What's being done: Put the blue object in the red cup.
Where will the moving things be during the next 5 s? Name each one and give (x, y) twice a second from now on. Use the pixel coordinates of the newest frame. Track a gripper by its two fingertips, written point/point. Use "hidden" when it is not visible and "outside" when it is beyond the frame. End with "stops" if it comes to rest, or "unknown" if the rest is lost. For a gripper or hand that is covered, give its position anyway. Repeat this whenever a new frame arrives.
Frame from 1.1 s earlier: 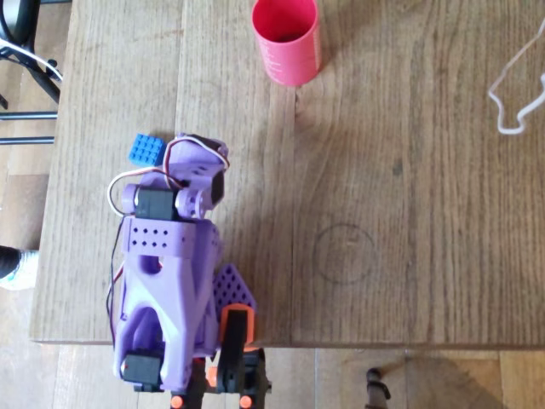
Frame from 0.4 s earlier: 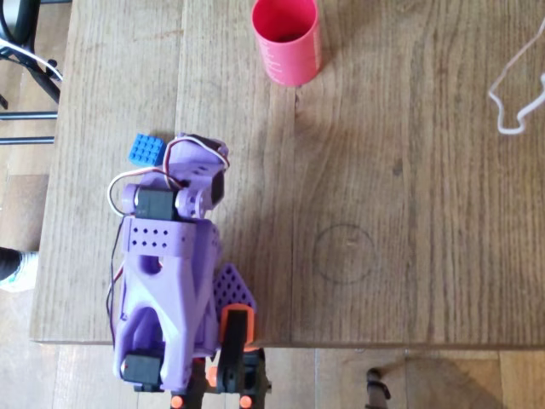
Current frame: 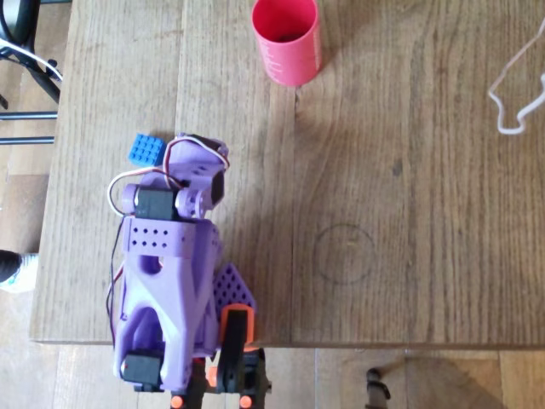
purple robot gripper: (218, 148)/(215, 155) (218, 148)/(215, 155) (218, 148)/(215, 155) (213, 152)/(210, 158) (178, 127)/(175, 133) (142, 141)/(137, 146) (131, 134)/(127, 140) (134, 141)/(128, 148) (148, 129)/(126, 153) (157, 123)/(125, 164) (156, 129)/(126, 170)

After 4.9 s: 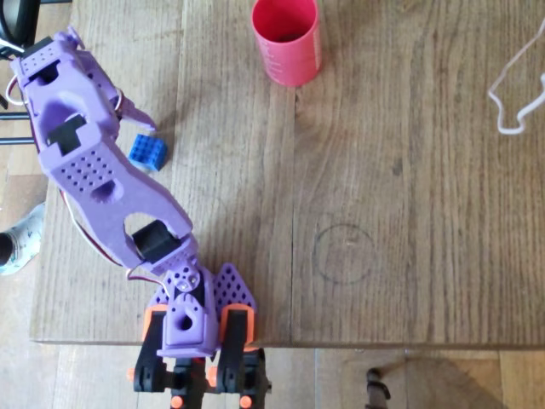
blue studded block: (148, 153) (148, 154) (153, 118) (166, 24) hidden hidden (268, 2) hidden hidden hidden hidden
purple robot gripper: (156, 129)/(125, 170) (157, 133)/(131, 170) (158, 105)/(143, 131) (165, 19)/(159, 36) outside outside (268, 0)/(263, 17) (272, 0)/(268, 23) (270, 0)/(269, 21) (260, 9)/(262, 19) (221, 55)/(226, 66)

